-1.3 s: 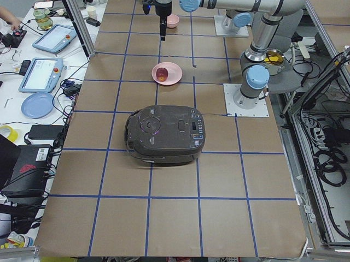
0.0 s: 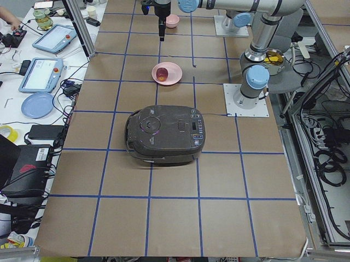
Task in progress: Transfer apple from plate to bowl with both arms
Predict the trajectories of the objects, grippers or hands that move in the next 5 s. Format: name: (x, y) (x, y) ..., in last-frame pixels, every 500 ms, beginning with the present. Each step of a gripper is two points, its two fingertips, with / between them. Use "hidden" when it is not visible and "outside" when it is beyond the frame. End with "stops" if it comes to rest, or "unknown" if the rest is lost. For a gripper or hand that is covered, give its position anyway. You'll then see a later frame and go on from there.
red apple: (162, 74) (162, 74) (162, 74) (162, 74) (162, 74) (162, 74) (162, 74) (162, 74) (162, 74) (160, 70) (159, 62)
small pink bowl: (172, 21) (172, 21) (172, 21) (172, 21) (172, 21) (172, 21) hidden (171, 21) (170, 21) (167, 23) (168, 31)
left gripper: (162, 41)/(162, 36) (162, 41)/(162, 36) (162, 41)/(162, 36) (161, 44)/(161, 38) (159, 48)/(159, 42) (158, 54)/(158, 47) (158, 65)/(158, 58) (160, 75)/(160, 68) (161, 78)/(161, 71) (159, 74)/(159, 67) (159, 67)/(159, 60)
right gripper: outside outside outside outside outside outside (167, 13)/(166, 9) (168, 17)/(167, 13) (168, 18)/(168, 16) (166, 20)/(166, 17) (167, 27)/(167, 25)

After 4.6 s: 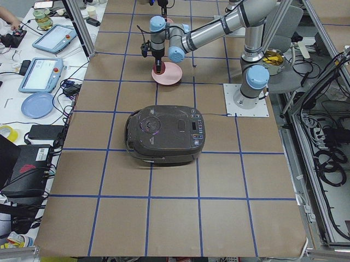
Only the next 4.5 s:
red apple: (159, 68) (159, 60) (161, 51) (164, 40) (167, 36) (170, 33) (170, 35) (171, 38) stops
small pink bowl: (166, 24) (169, 33) (171, 40) stops
left gripper: (159, 72)/(159, 65) (159, 65)/(159, 58) (161, 56)/(161, 49) (164, 45)/(164, 39) (168, 41)/(167, 34) (171, 37)/(169, 31) (171, 36)/(169, 30) (171, 36)/(169, 30) (169, 39)/(168, 33) (165, 46)/(165, 40)
right gripper: (165, 21)/(165, 19) (168, 30)/(168, 27) (170, 33)/(170, 30) (171, 26)/(171, 22) outside outside outside outside outside outside

